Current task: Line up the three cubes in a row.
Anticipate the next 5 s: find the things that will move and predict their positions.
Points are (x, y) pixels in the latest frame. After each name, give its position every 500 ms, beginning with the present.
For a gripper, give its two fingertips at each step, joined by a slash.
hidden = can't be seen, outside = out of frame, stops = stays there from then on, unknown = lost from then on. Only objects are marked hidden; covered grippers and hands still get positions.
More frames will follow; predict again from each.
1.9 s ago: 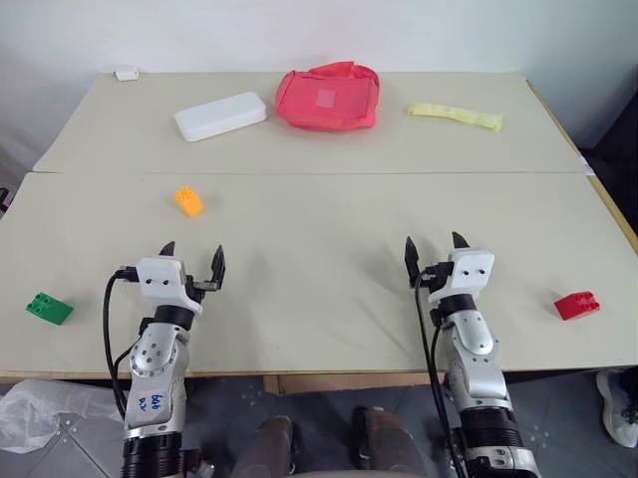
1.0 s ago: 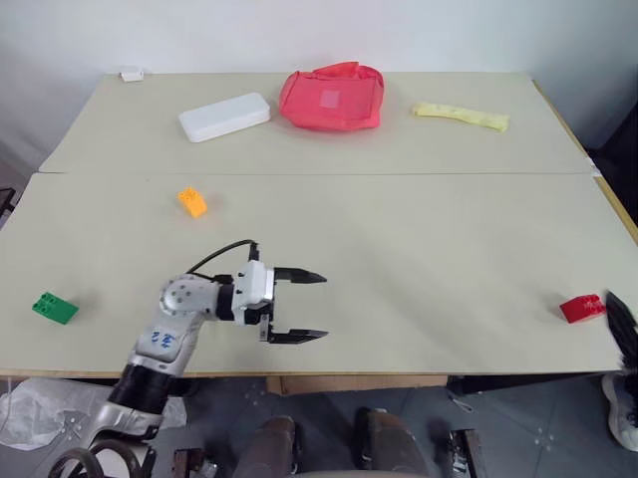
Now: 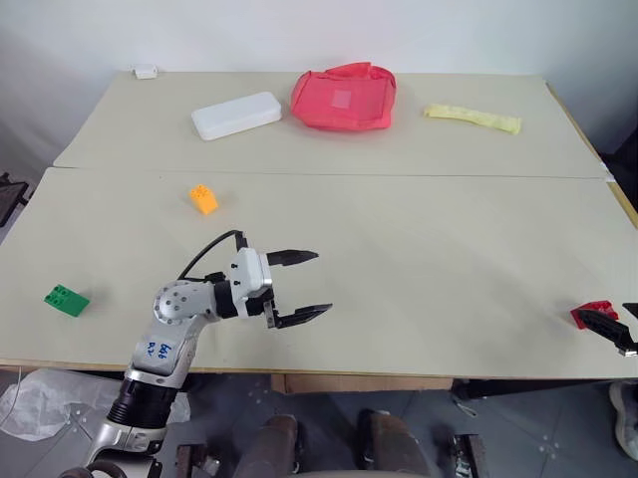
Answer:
red toy block: (595, 315) (550, 290) (441, 277) (379, 279) (374, 284) (374, 284) (376, 285) (374, 285) (374, 285) stops
green toy block: (67, 300) (58, 308) (57, 306) (56, 305) (52, 307) (55, 305) (58, 302) (53, 305) (54, 304) (85, 288) (206, 249)
left gripper: (319, 255)/(333, 305) (310, 261)/(325, 309) (287, 272)/(305, 314) (268, 286)/(290, 324) (224, 288)/(253, 318) (61, 326)/(115, 316) (0, 378)/(55, 355) (25, 318)/(84, 285) (31, 310)/(55, 284) (68, 290)/(86, 282) (195, 242)/(213, 257)
right gripper: (577, 312)/(622, 305) (530, 295)/(559, 282) (430, 287)/(443, 265) (374, 293)/(379, 264) (369, 302)/(366, 264) (362, 301)/(364, 248) (345, 311)/(347, 252) (345, 317)/(341, 257) (344, 320)/(340, 262) (352, 322)/(351, 265) (386, 321)/(394, 267)

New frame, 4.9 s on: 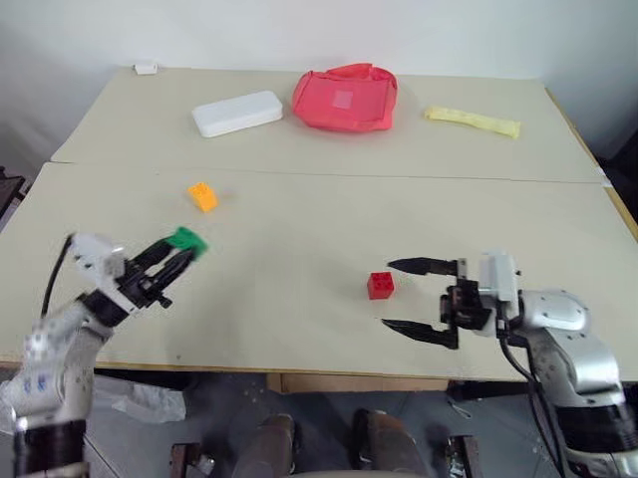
green toy block: (187, 243) (279, 271) (317, 282) stops
left gripper: (174, 237)/(195, 251) (276, 260)/(284, 280) (263, 277)/(276, 295) (174, 289)/(205, 300) (94, 300)/(139, 302) (131, 256)/(177, 255) (168, 213)/(215, 209) (186, 198)/(224, 193) (191, 201)/(218, 195) (200, 206)/(222, 202) (233, 232)/(245, 243)
right gripper: (381, 320)/(387, 264) (406, 329)/(423, 280) (401, 325)/(422, 276) (375, 313)/(395, 259) (354, 302)/(374, 244) (354, 306)/(373, 249) (354, 311)/(372, 255) (354, 311)/(371, 256) (354, 310)/(371, 255) (358, 311)/(375, 257) (377, 319)/(393, 265)

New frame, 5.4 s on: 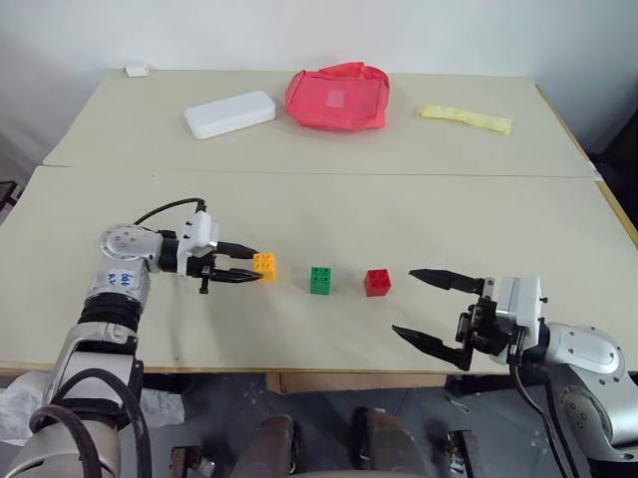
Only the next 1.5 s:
left gripper: (260, 253)/(264, 276) (247, 249)/(250, 277) (225, 244)/(228, 278) (207, 242)/(209, 283)
right gripper: (392, 326)/(408, 272) (398, 323)/(410, 267) (408, 319)/(413, 262) (420, 311)/(419, 255)

